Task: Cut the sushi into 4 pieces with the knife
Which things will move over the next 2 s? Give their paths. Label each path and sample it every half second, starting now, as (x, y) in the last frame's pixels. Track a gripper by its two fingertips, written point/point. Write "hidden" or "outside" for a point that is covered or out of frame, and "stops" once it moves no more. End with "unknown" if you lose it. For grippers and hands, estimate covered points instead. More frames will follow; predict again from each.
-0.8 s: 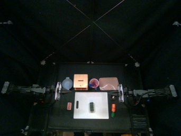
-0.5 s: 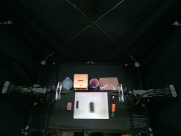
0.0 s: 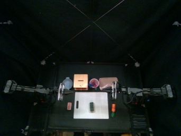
right gripper: (102, 90)/(102, 91) (97, 86)/(99, 90) (95, 85)/(97, 89) (94, 84)/(95, 89) (93, 83)/(94, 88)

